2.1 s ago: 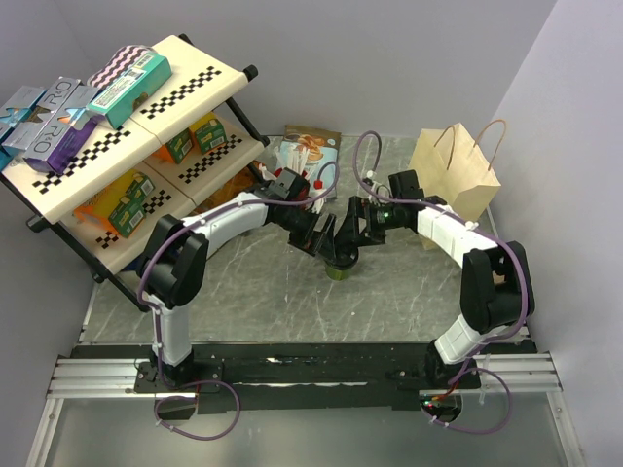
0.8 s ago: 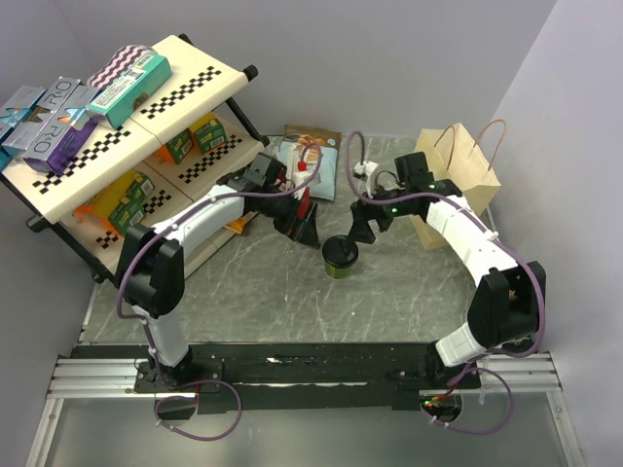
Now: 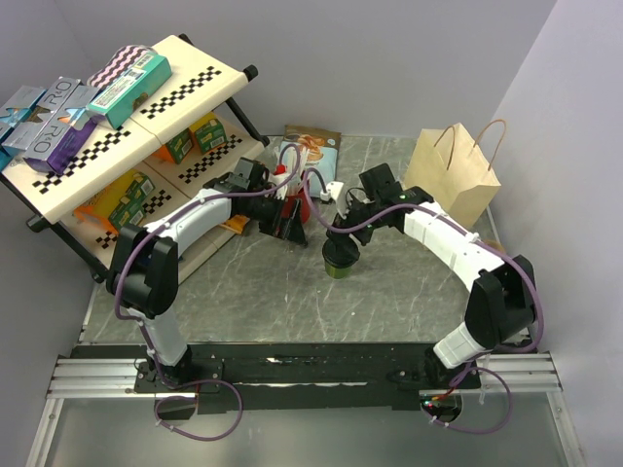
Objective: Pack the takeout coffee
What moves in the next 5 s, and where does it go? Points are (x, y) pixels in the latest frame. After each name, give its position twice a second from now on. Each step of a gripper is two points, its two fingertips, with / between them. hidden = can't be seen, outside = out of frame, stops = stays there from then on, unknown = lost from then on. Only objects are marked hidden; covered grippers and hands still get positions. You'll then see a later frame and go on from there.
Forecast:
green coffee cup with black lid: (340, 257) (338, 256) (337, 256) (333, 252) (333, 250) (334, 248) (333, 247) (329, 246) (322, 246) stops
robot's left gripper: (290, 239)/(307, 244) (290, 239)/(307, 244) (290, 239)/(307, 244) (289, 241)/(307, 246) (287, 242)/(305, 247) (287, 239)/(304, 247) (290, 240)/(304, 248) (297, 236)/(313, 237) (300, 237)/(319, 234) (295, 238)/(317, 236) (299, 221)/(320, 225)
robot's right gripper: (335, 256)/(345, 229) (334, 261)/(342, 233) (334, 262)/(342, 237) (328, 260)/(337, 235) (327, 254)/(338, 231) (329, 253)/(342, 229) (329, 253)/(342, 229) (327, 252)/(337, 228) (319, 250)/(329, 227) (313, 246)/(324, 222) (336, 224)/(351, 203)

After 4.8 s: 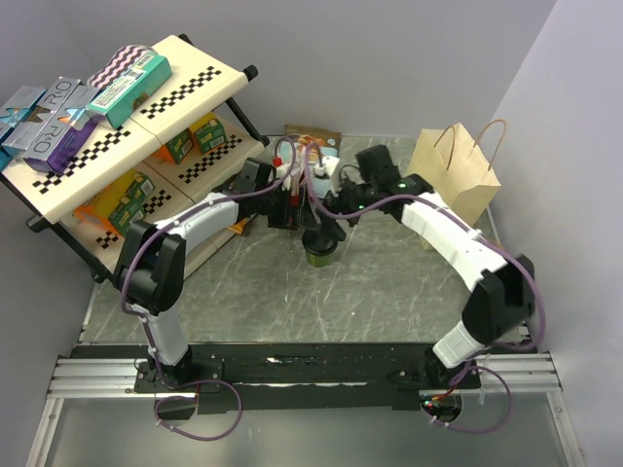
green coffee cup with black lid: (319, 245) (319, 245) (319, 245) (298, 248) (284, 249) (279, 250) stops
robot's left gripper: (298, 228)/(319, 228) (291, 221)/(311, 233) (267, 217)/(287, 238) (257, 212)/(278, 233) (254, 207)/(276, 229) (257, 205)/(277, 229) (272, 195)/(290, 217) (286, 195)/(299, 222) stops
robot's right gripper: (320, 234)/(332, 208) (358, 240)/(358, 240) (338, 251)/(338, 251) (313, 255)/(313, 255) (295, 264)/(295, 264) (335, 248)/(342, 242) (442, 251)/(458, 247) (483, 266)/(501, 264) (494, 269)/(511, 266) (489, 275)/(505, 273) (489, 276)/(501, 275)

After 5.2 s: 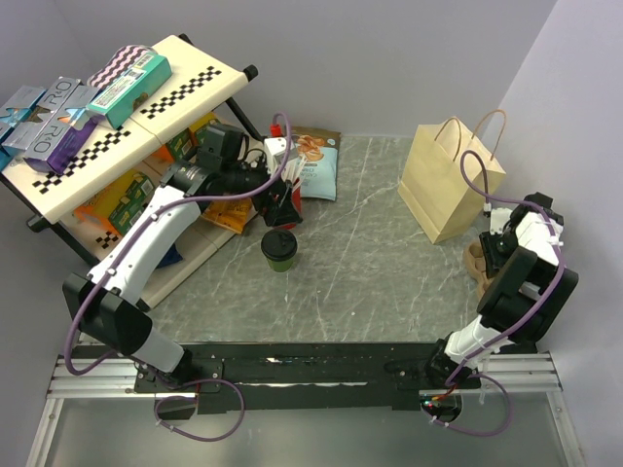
cardboard cup carrier: (493, 280) (493, 280) (493, 280) (493, 280) (493, 277) (494, 269) (480, 278) (424, 284) (353, 290) (298, 301) (284, 314)
robot's left gripper: (290, 194)/(303, 219) (293, 190)/(305, 216) (303, 179)/(314, 206) (304, 184)/(315, 210) (305, 185)/(316, 212) (305, 187)/(316, 213) (315, 169)/(330, 196) (331, 141)/(352, 166) (255, 108)/(289, 137) (184, 51)/(224, 59) (112, 14)/outside
robot's right gripper: (488, 277)/(501, 275) (493, 275)/(501, 274) (487, 279)/(502, 277) (486, 279)/(502, 278) (489, 276)/(500, 275) (494, 271)/(506, 270) (477, 283)/(489, 280) (426, 276)/(433, 267) (350, 294)/(349, 283) (297, 303)/(295, 293) (279, 314)/(278, 302)

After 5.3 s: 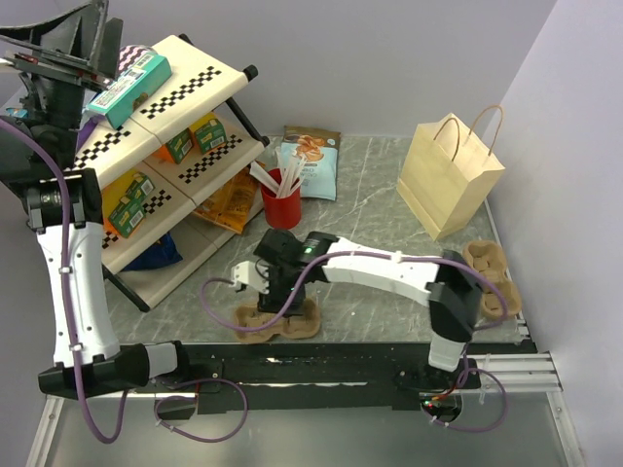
brown paper bag: (449, 178) (449, 178) (449, 178) (449, 178) (449, 178) (450, 178) (429, 182) (408, 186) (403, 207) (398, 201) (398, 198)
robot's left gripper: (115, 18)/outside (107, 17)/outside (161, 25)/(166, 26) (299, 169)/(317, 197) (293, 178)/(310, 208) (290, 188)/(304, 220) (287, 189)/(300, 223) (274, 257)/(266, 293) (270, 298)/(263, 325) (281, 305)/(279, 323) (279, 312)/(279, 327)
robot's right gripper: (286, 316)/(284, 294) (293, 259)/(298, 237) (365, 141)/(386, 123) (476, 127)/(504, 121) (478, 158)/(504, 152) (484, 156)/(497, 153) (489, 162)/(489, 162) (454, 170)/(454, 170) (436, 186)/(436, 186) stops

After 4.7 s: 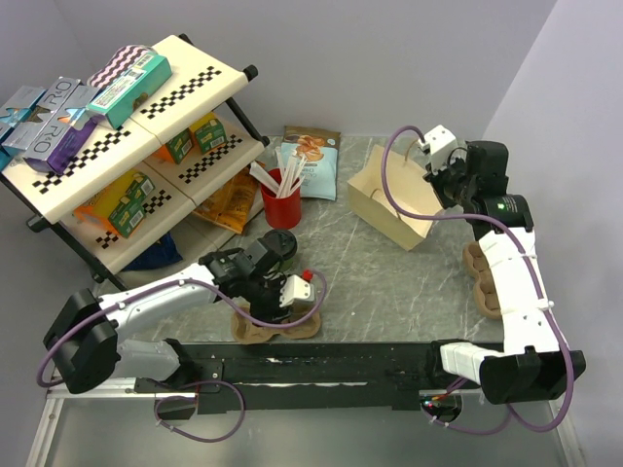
brown paper bag: (397, 198) (398, 197) (396, 203) (393, 215) (389, 224) (386, 230) (381, 234) (379, 234) (377, 237) stops
cardboard cup carrier: (276, 320) (276, 322) (284, 304) (299, 271) (323, 247) (354, 231) (375, 222) (377, 231) (376, 232) (377, 234) (382, 238)
robot's left gripper: (280, 309)/(279, 326) (277, 313)/(277, 328) (277, 316)/(277, 328) (294, 277)/(292, 290) (325, 203)/(327, 220) (358, 202)/(359, 219) (368, 219)/(367, 236) (368, 224)/(367, 240) (375, 225)/(373, 241) stops
robot's right gripper: (437, 184)/(437, 184) (437, 184)/(437, 184) (437, 184)/(437, 184) (432, 194)/(432, 194) (419, 211)/(419, 211) (413, 217)/(413, 217) (411, 217)/(411, 217) (406, 213)/(406, 213) (407, 214)/(407, 214) (409, 217)/(409, 217) (411, 218)/(411, 218)

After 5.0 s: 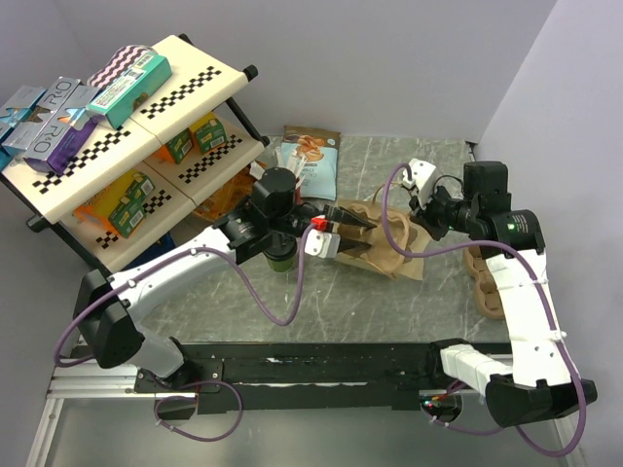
brown paper bag: (378, 240) (377, 240) (374, 242) (369, 245) (367, 245) (367, 249) (370, 256) (371, 258) (372, 259) (377, 262) (378, 264)
cardboard cup carrier: (382, 237) (382, 239) (380, 241) (374, 243) (371, 244) (370, 249) (371, 256) (372, 258) (373, 260) (376, 264) (377, 265)
robot's left gripper: (375, 230)/(371, 244) (379, 234)/(375, 248) (385, 235)/(382, 248) (369, 237)/(366, 250) (369, 239)/(366, 251) (370, 242)/(366, 254) (369, 246)/(365, 258) (364, 247)/(360, 258) (363, 247)/(360, 258) (369, 256)/(365, 266) (373, 260)/(369, 270)
robot's right gripper: (411, 218)/(411, 218) (409, 218)/(409, 218) (410, 221)/(410, 221) (410, 223)/(410, 223) (408, 224)/(408, 224) (407, 230)/(407, 230) (403, 237)/(403, 237) (403, 239)/(403, 239) (402, 240)/(402, 240) (402, 249)/(402, 249) (402, 252)/(402, 252)

